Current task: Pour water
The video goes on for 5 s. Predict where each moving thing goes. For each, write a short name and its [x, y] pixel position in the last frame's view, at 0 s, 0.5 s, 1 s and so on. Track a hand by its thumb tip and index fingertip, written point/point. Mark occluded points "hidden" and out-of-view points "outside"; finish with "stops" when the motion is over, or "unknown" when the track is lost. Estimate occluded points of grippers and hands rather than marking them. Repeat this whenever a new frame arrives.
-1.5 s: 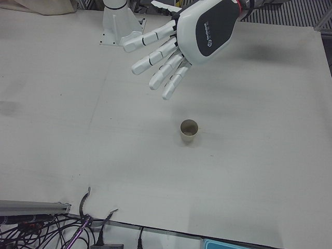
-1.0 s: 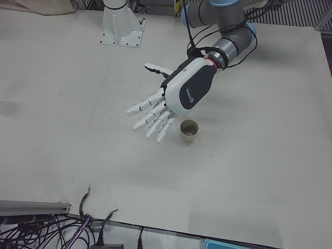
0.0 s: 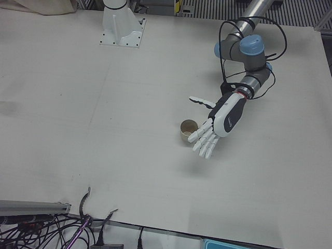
beige cup: [189, 131] [189, 131] [189, 131] [188, 131] [187, 130] [187, 130] [187, 130] [187, 130] [186, 129] [184, 126] [176, 111]
white five-fingered robot hand: [190, 98]/[189, 140] [193, 102]/[191, 142] [195, 107]/[193, 144] [190, 109]/[187, 145] [185, 111]/[180, 147] [182, 113]/[176, 147] [182, 113]/[176, 143] [182, 113]/[177, 139] [183, 114]/[177, 135] [185, 117]/[175, 132] [178, 102]/[166, 118]

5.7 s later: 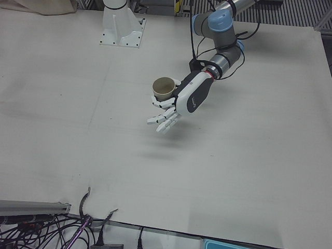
beige cup: [164, 89] [163, 86] [161, 83] [163, 83] [164, 84] [167, 84] [169, 86] [170, 88] stops
white five-fingered robot hand: [168, 80]/[153, 97] [166, 77]/[151, 93] [166, 74]/[150, 90] [167, 74]/[151, 91] [169, 74]/[153, 91] [171, 75]/[155, 92] [173, 76]/[157, 93] [174, 79]/[159, 96] stops

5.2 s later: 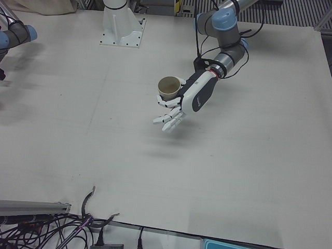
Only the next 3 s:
beige cup: [170, 89] [147, 79] [125, 73] [105, 70] [86, 65] [76, 56] [66, 48]
white five-fingered robot hand: [173, 79]/[158, 96] [151, 70]/[135, 87] [130, 65]/[113, 80] [109, 61]/[92, 77] [91, 57]/[74, 72] [80, 49]/[64, 63] [71, 41]/[54, 54]

